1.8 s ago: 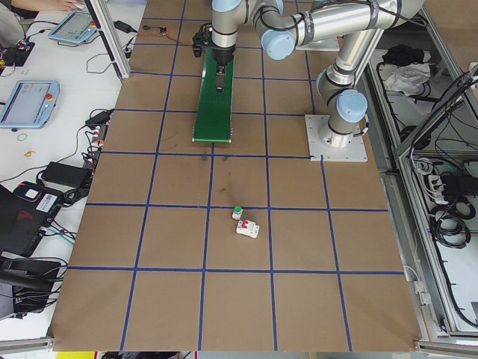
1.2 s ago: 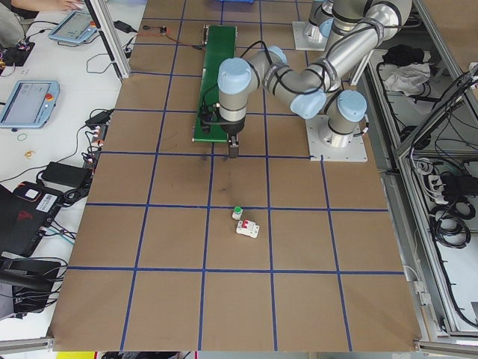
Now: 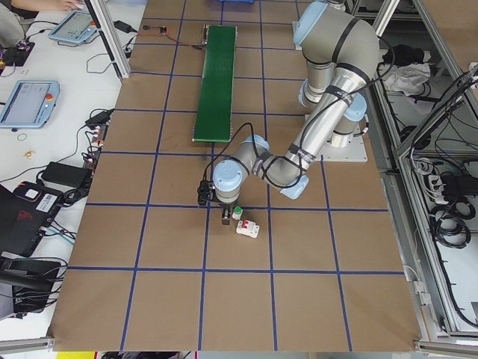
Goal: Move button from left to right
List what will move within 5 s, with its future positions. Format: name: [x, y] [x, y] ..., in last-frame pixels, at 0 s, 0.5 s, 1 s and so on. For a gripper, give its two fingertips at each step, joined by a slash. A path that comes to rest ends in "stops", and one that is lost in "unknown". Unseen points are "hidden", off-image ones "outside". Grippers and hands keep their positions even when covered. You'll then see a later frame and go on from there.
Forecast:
green push button with white base: [237, 213] [237, 213] [237, 213] [238, 213] [235, 203] [227, 177] [219, 152] [216, 139] [213, 127] [213, 128] [209, 126]
robot's left gripper: [225, 218]/[228, 196] [224, 216]/[232, 195] [228, 218]/[237, 197] [236, 210]/[236, 210] [235, 210]/[235, 210] [229, 184]/[229, 184] [210, 138]/[210, 138] [207, 123]/[207, 123] [209, 126]/[209, 126] [210, 129]/[210, 126] [211, 136]/[210, 117]

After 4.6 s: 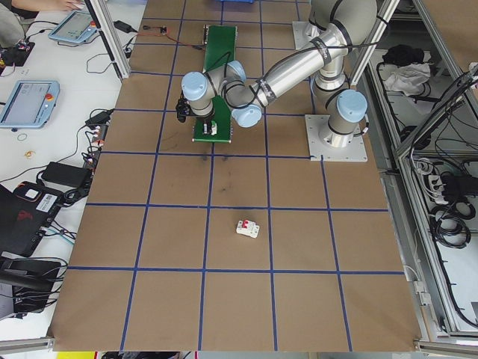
green push button with white base: [214, 129] [207, 125] [203, 123] hidden hidden hidden hidden hidden hidden [214, 48] [215, 42]
robot's left gripper: [210, 131]/[210, 124] [211, 134]/[211, 115] [217, 118]/[216, 98] [224, 117]/[222, 98] [228, 135]/[223, 116] [228, 140]/[223, 121] stops
robot's right gripper: outside outside outside outside [203, 5]/outside [199, 29]/[200, 23] [206, 42]/[207, 37] [207, 43]/[209, 38] [209, 45]/[212, 40] [211, 48]/[211, 48] [211, 43]/[211, 43]

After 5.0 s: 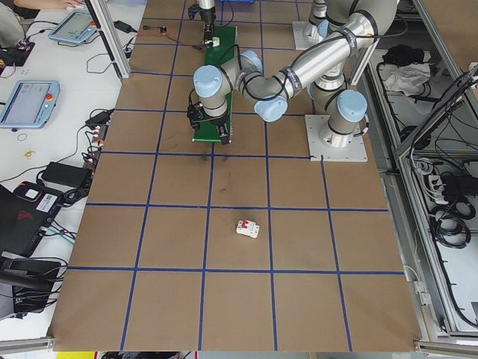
robot's left gripper: [225, 142]/[221, 122] [225, 142]/[220, 122] [225, 141]/[220, 121] [225, 139]/[220, 119] [221, 132]/[217, 113] [219, 120]/[217, 102] [217, 102]/[218, 85] [219, 92]/[221, 76] [219, 85]/[222, 68] stops
robot's right gripper: [211, 43]/[211, 43] [206, 21]/[206, 21] outside outside outside outside outside outside outside outside outside

